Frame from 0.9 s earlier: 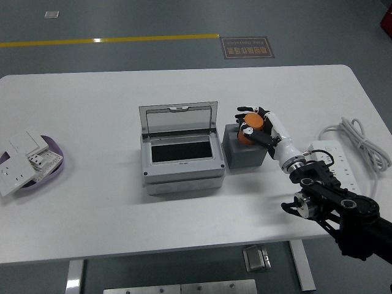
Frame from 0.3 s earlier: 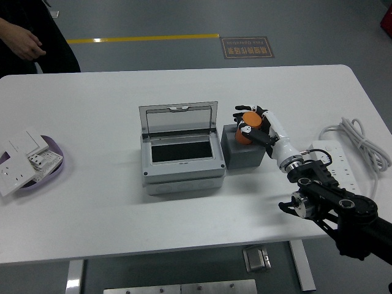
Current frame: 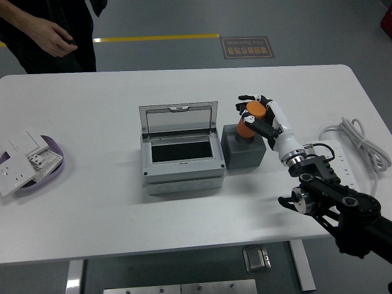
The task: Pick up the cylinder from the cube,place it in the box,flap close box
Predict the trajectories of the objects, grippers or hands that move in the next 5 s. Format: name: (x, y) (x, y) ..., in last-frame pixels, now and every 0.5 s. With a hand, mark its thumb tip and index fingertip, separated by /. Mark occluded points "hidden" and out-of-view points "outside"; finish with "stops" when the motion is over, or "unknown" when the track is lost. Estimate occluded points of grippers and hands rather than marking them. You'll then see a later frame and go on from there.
orange cylinder: (251, 119) (242, 108) (200, 125) (188, 146) (187, 149) (189, 153) (187, 151) (184, 150) stops
transparent hinged box lid: (179, 118) (179, 118) (179, 118) (179, 118) (179, 118) (179, 118) (179, 119) (179, 121) (179, 121) (181, 136) (182, 148)
white and black robot hand: (243, 110)/(238, 98) (230, 101)/(224, 91) (178, 129)/(172, 119) (174, 157)/(166, 143) (173, 160)/(165, 146) (164, 170)/(156, 137) (158, 162)/(152, 116) (166, 125)/(166, 94) (179, 119)/(179, 99) (176, 146)/(174, 126) (182, 148)/(180, 127)
human hand on the left: (72, 39)/(77, 48) (132, 85)/(129, 105) (152, 107)/(141, 136) (157, 105)/(141, 134) (157, 105)/(142, 134) (157, 105)/(142, 134) (158, 107)/(141, 135) (158, 107)/(141, 135) (158, 108)/(141, 135) (154, 103)/(139, 132) (95, 66)/(88, 93)
human hand on the right: outside (190, 61)/(197, 75) (197, 102)/(220, 121) (197, 103)/(218, 129) (198, 102)/(218, 131) (199, 102)/(218, 131) (199, 104)/(219, 127) (200, 105)/(220, 124) (201, 105)/(220, 123) (200, 103)/(218, 123) (151, 85)/(163, 100)

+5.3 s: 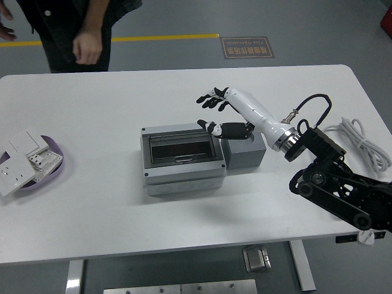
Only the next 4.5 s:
white and black robot hand: (198, 121)/(197, 102) (257, 104)/(258, 89) (289, 101)/(290, 89) (294, 102)/(295, 91) (293, 104)/(294, 93) (291, 105)/(293, 93) (292, 104)/(295, 92) stops

